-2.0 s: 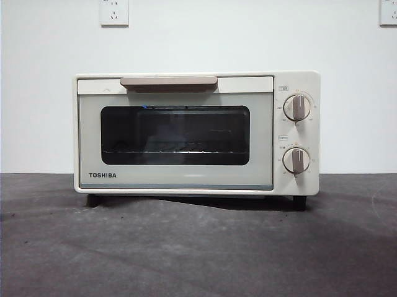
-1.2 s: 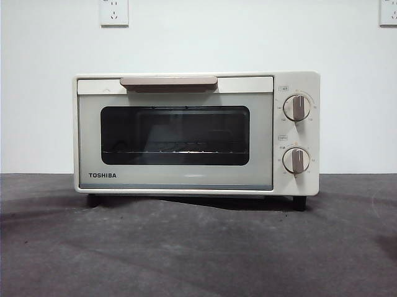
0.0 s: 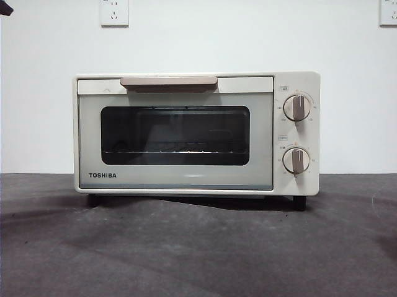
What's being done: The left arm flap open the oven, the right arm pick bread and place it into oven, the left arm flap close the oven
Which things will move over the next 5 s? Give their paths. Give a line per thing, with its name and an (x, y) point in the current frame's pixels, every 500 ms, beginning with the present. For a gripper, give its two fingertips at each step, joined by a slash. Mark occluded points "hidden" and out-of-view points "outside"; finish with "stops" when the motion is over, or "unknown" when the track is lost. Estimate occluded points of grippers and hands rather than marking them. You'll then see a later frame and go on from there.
left gripper: (9, 14)/(12, 11) (9, 14)/(12, 11) (9, 15)/(12, 12) (6, 17)/(9, 13) (6, 28)/(10, 24) (96, 22)/(101, 18) (151, 44)/(155, 39) (163, 73)/(168, 69) (162, 80)/(167, 76) (158, 85)/(163, 81) (155, 107)/(160, 103)

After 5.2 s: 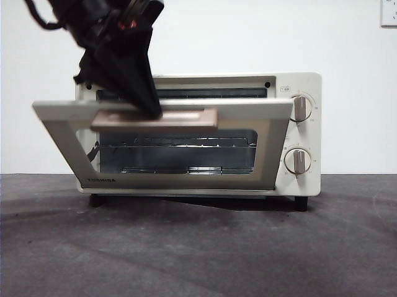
oven door with glass window: (170, 142) (164, 179) (163, 203) stops
golden bread roll: hidden hidden hidden (336, 26) (242, 76) (210, 117) (210, 125) (213, 131) (210, 142) stops
left gripper: (153, 119)/(160, 115) (142, 177)/(149, 172) (118, 157)/(125, 151) (58, 61)/(66, 53) (13, 22)/(22, 14) outside outside outside outside outside (16, 147)/(24, 141)
right gripper: outside outside outside outside (230, 60)/(252, 74) (210, 99)/(226, 114) (210, 109)/(227, 124) (206, 112)/(230, 133) (195, 103)/(233, 134) (210, 25)/(253, 72) outside

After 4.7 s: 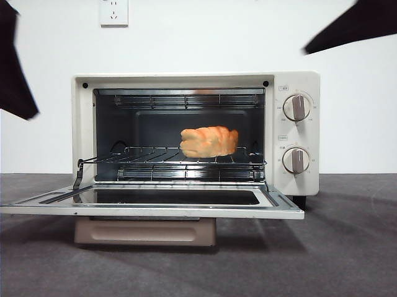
oven door with glass window: (163, 203) (163, 203) (163, 203) (163, 202) (164, 197) (172, 137) (177, 133) stops
golden bread roll: (210, 142) (210, 142) (210, 142) (210, 142) (211, 140) (212, 131) (212, 137) stops
left gripper: (29, 119)/(37, 113) (6, 171)/(12, 166) outside (4, 235)/(11, 231) (11, 229)/(17, 224) (55, 133)/(59, 130) (79, 62)/(81, 59) outside outside outside outside

